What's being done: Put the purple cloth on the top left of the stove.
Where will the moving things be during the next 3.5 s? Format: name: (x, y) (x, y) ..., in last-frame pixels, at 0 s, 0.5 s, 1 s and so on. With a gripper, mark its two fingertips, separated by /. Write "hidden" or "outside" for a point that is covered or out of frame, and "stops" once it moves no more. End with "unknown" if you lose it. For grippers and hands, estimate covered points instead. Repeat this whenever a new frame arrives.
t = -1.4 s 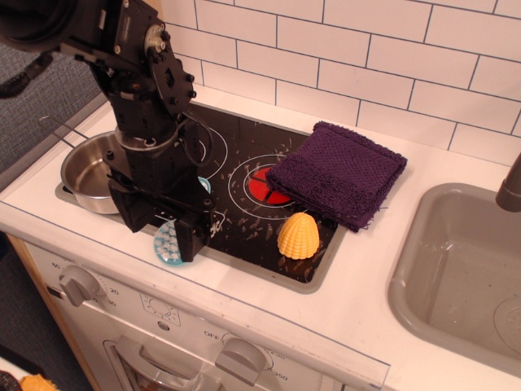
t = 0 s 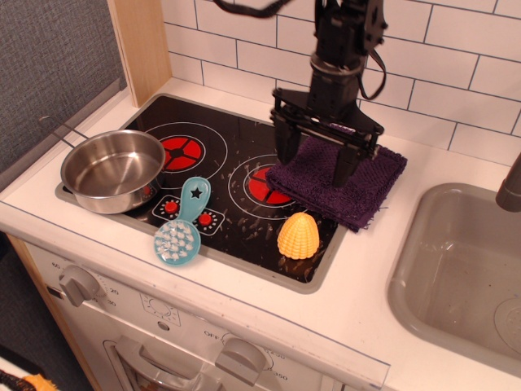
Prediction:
purple cloth: (337, 174) (337, 174) (337, 174) (328, 170) (283, 158) (244, 146) (208, 134) (194, 129)
black robot gripper: (285, 162)/(339, 185) (293, 162)/(344, 183) (298, 161)/(347, 181) (289, 157)/(336, 178) (243, 146)/(288, 165) (201, 135)/(247, 152) (164, 125)/(209, 139) (150, 108)/(193, 120)

